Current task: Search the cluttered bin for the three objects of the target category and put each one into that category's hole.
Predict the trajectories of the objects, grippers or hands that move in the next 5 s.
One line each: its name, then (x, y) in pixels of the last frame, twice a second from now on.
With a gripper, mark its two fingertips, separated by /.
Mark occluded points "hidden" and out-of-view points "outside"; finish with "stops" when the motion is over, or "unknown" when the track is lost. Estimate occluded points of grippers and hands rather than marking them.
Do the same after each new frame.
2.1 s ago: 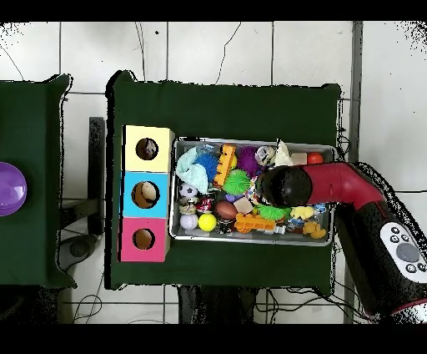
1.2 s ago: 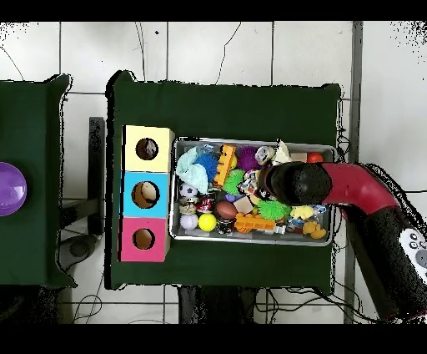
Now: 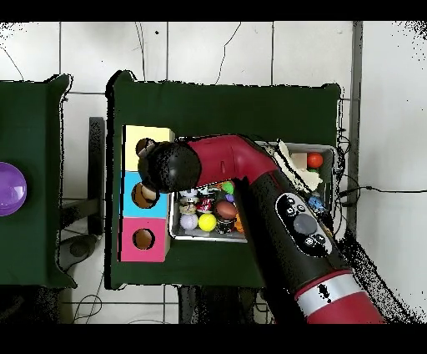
gripper: (158, 163)/(158, 163) (166, 150)/(166, 150) (151, 137)/(151, 137) (130, 139)/(130, 139) (142, 141)/(142, 141) (157, 141)/(157, 141) (156, 142)/(156, 142) (154, 148)/(154, 148) (150, 151)/(150, 151) (148, 154)/(148, 154) (146, 152)/(146, 152)

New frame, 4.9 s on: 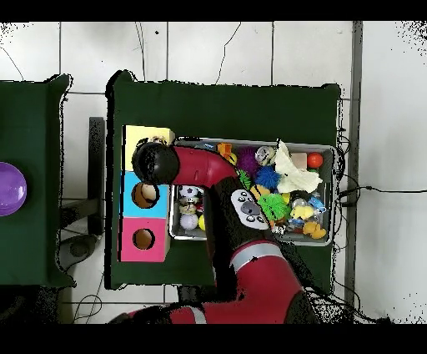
gripper: (146, 153)/(146, 153) (143, 148)/(143, 148) (143, 146)/(143, 146) (143, 146)/(143, 146) (145, 146)/(145, 146) (146, 149)/(149, 146) (145, 151)/(151, 144) (151, 146)/(151, 146) stops

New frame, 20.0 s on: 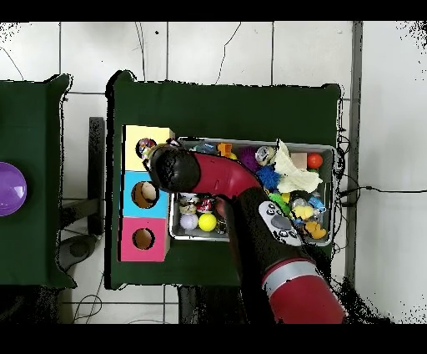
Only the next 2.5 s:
gripper: (157, 152)/(157, 152) (156, 151)/(156, 151) (154, 150)/(154, 150) (143, 150)/(143, 150) (139, 150)/(139, 150) (144, 153)/(144, 153)

